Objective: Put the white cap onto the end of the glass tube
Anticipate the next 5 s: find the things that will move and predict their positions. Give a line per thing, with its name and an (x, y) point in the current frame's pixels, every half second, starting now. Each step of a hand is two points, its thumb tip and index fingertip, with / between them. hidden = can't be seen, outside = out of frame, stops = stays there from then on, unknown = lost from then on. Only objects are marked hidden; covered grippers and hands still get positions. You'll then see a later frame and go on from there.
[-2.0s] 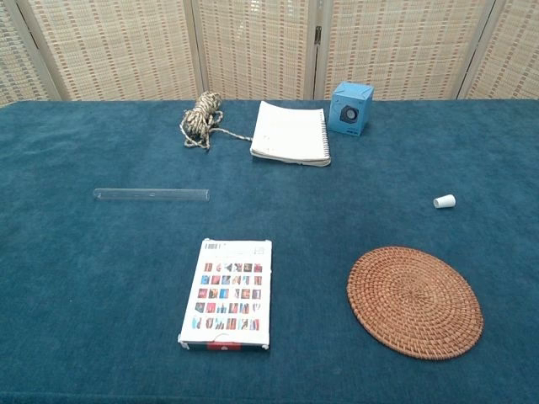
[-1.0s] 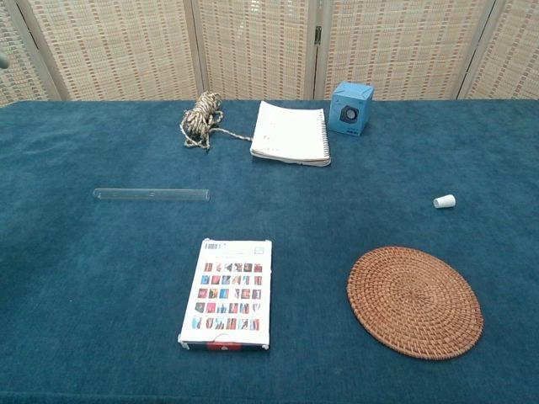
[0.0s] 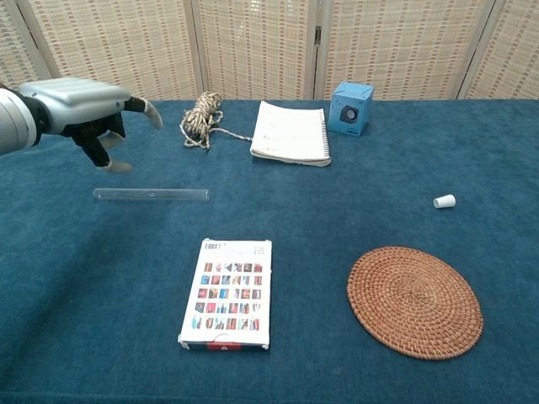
clear glass tube: (152, 194) (152, 194) (152, 194) (152, 194) (151, 195) (150, 195) (149, 196) (149, 196) (152, 187) (153, 172) (152, 159)
left robot hand: (131, 168)/(159, 126) (138, 188)/(150, 169) (167, 194)/(160, 179) (163, 199)/(163, 183) (165, 202)/(164, 189) (164, 201)/(163, 191) (161, 203)/(161, 192) (162, 202)/(162, 191) (161, 193)/(164, 182) (158, 178)/(162, 163) (156, 164)/(160, 149)

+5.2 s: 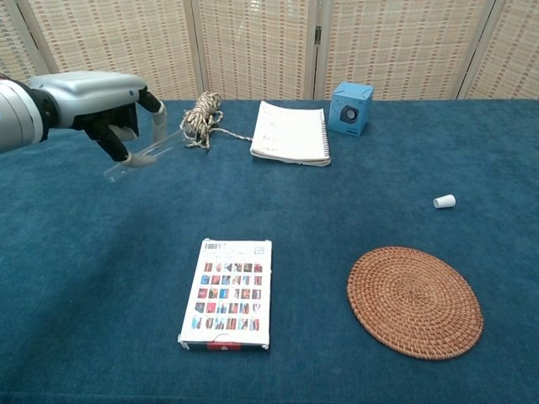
clear glass tube: (150, 154) (151, 155) (152, 161) (152, 168) (152, 171) (150, 170) (148, 171) (147, 174) (145, 177) stops
small white cap: (445, 201) (445, 201) (445, 201) (445, 201) (435, 201) (431, 202) stops
left robot hand: (155, 159)/(158, 145) (155, 162)/(158, 148) (156, 167)/(160, 154) (153, 174)/(158, 160) (152, 177)/(157, 164) (150, 176)/(155, 163) (149, 178)/(154, 164) (147, 181)/(153, 167) (145, 183)/(151, 170) stops
right robot hand: outside (537, 171)/(527, 182) (519, 179)/(489, 194) (492, 184)/(462, 199) (473, 180)/(443, 196) (471, 172)/(440, 186) (480, 160)/(451, 143) (463, 176)/(443, 154) (441, 197)/(431, 180) (440, 201)/(431, 187) (436, 204)/(430, 191)

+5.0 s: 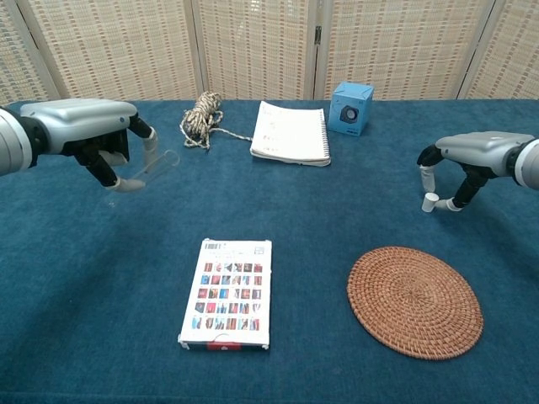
clear glass tube: (144, 178) (141, 178) (141, 175) (152, 157) (182, 144) (212, 134) (225, 134) (227, 135) (230, 137) (231, 145) (225, 147)
small white cap: (430, 202) (430, 202) (428, 197) (405, 126) (344, 35) (286, 38) (269, 42) (268, 50) (264, 61) (261, 73) (261, 87)
left robot hand: (143, 183)/(149, 171) (141, 185)/(147, 172) (141, 182)/(147, 168) (153, 160)/(157, 147) (187, 146)/(188, 133) (214, 135)/(214, 124) (228, 135)/(226, 123) (231, 135)/(229, 124) (234, 137)/(232, 127) (235, 141)/(234, 132) (230, 145)/(230, 134)
right robot hand: (436, 204)/(430, 191) (434, 205)/(428, 194) (432, 197)/(424, 188) (411, 124)/(403, 114) (355, 33)/(345, 19) (295, 37)/(284, 22) (277, 41)/(267, 27) (277, 48)/(267, 34) (273, 59)/(262, 45) (269, 72)/(259, 59) (269, 90)/(260, 73)

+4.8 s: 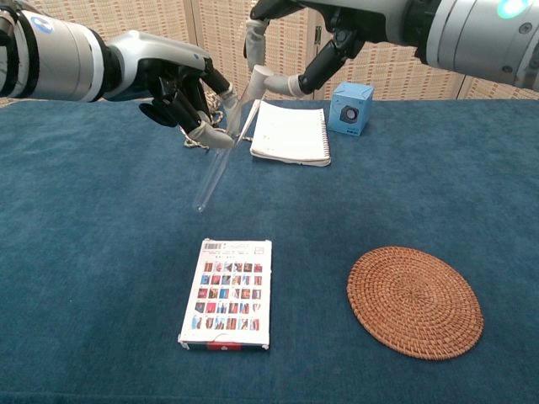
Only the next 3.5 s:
clear glass tube: (228, 146) (220, 149) (190, 155) (182, 173) (200, 186) (208, 199) stops
small white cap: (259, 82) (264, 95) (242, 118) (238, 166) (254, 194) (262, 211) stops
left robot hand: (232, 142)/(232, 133) (226, 148)/(227, 136) (199, 154)/(202, 143) (191, 178)/(195, 165) (207, 193)/(211, 180) (213, 203)/(223, 186) (187, 174)/(208, 142) (149, 133)/(168, 95)
right robot hand: (266, 82)/(256, 68) (273, 103)/(266, 80) (314, 93)/(289, 41) (373, 83)/(348, 27) (389, 94)/(363, 41) (398, 98)/(374, 48) (440, 97)/(416, 55) (494, 96)/(467, 69)

